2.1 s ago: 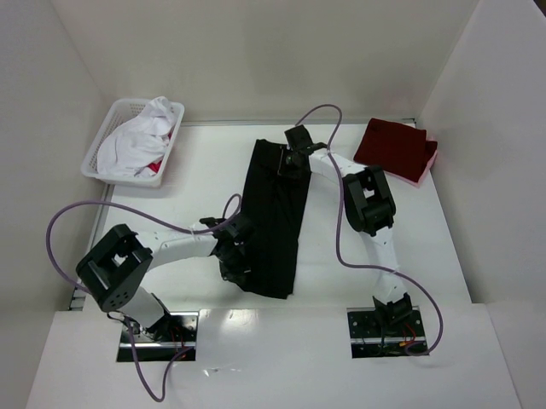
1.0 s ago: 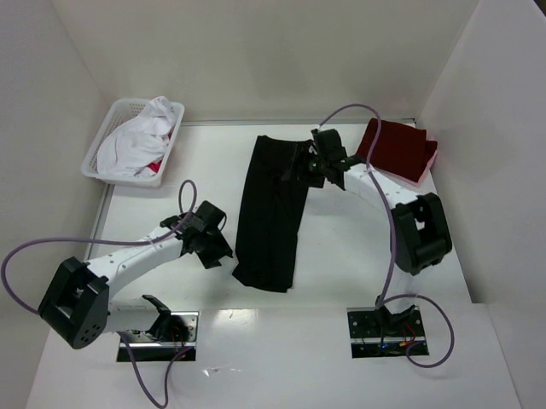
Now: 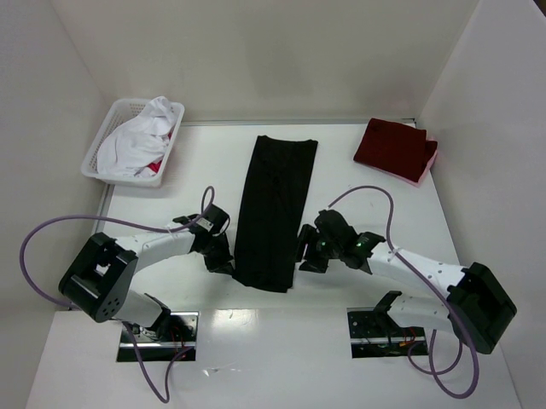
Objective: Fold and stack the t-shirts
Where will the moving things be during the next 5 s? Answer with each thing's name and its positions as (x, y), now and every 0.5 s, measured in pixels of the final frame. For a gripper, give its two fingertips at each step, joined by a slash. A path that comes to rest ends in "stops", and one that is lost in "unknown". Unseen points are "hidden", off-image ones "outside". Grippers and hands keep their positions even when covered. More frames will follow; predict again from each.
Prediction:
black t-shirt: (274, 213) (272, 216) (270, 221) (270, 220) (272, 213) (277, 195) (277, 189) stops
robot's left gripper: (233, 273)/(233, 273) (231, 273)/(231, 273) (226, 282)/(226, 282) (227, 283)/(227, 283) (233, 256)/(233, 256) (246, 205)/(246, 205) (249, 187)/(252, 186) (238, 179)/(253, 174) (235, 225)/(254, 218) (238, 231)/(252, 225) (247, 231)/(247, 231)
robot's right gripper: (285, 260)/(299, 267) (282, 274)/(297, 281) (276, 287)/(289, 291) (276, 296)/(276, 296) (284, 268)/(284, 268) (297, 210)/(297, 210) (287, 188)/(303, 195) (295, 164)/(312, 172) (300, 212)/(319, 220) (295, 228)/(309, 232) (300, 232)/(303, 233)

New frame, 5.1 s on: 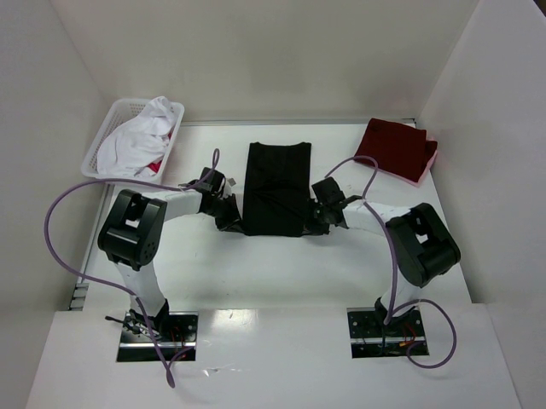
black t-shirt: (277, 190) (273, 200) (270, 198) (271, 180) (272, 163) (271, 156) (271, 156) (271, 157) (273, 164) (273, 186) (270, 211)
robot's left gripper: (247, 231)/(247, 231) (244, 249)/(244, 249) (239, 208)/(239, 208) (247, 170)/(247, 170) (245, 144)/(245, 144) (230, 136)/(247, 127) (225, 176)/(244, 168) (232, 171)/(241, 167) (242, 179)/(242, 179) (240, 200)/(240, 200) (239, 229)/(240, 229)
robot's right gripper: (301, 232)/(301, 232) (298, 245)/(298, 245) (296, 216)/(296, 216) (299, 170)/(299, 170) (292, 141)/(293, 142) (284, 127)/(306, 133) (290, 162)/(310, 167) (291, 165)/(298, 168) (295, 173)/(296, 173) (301, 185)/(303, 186) (294, 220)/(305, 224)

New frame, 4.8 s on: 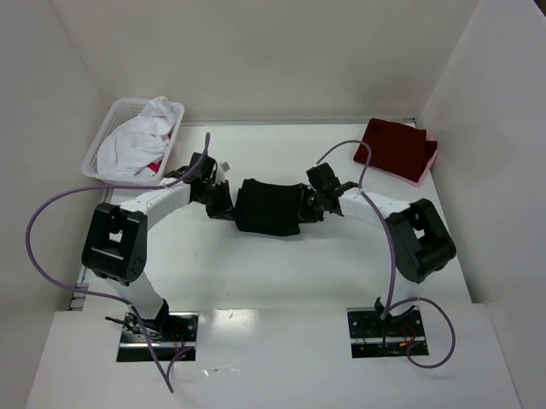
black t-shirt: (269, 208) (271, 215) (271, 216) (271, 216) (273, 213) (300, 174) (365, 142) (395, 129) (401, 139) (402, 142) (404, 143)
robot's left gripper: (238, 219)/(238, 219) (225, 223)/(245, 218) (220, 209)/(243, 203) (216, 205)/(239, 199) (215, 203)/(238, 197) (214, 202)/(236, 197) (213, 199)/(236, 194) stops
robot's right gripper: (294, 219)/(296, 219) (289, 212)/(312, 220) (294, 214)/(317, 221) (294, 211)/(309, 215) (298, 211)/(298, 211) (324, 156)/(324, 156) (377, 126)/(377, 126) (419, 107)/(419, 107) (399, 130)/(424, 140) (423, 101)/(453, 117) unknown

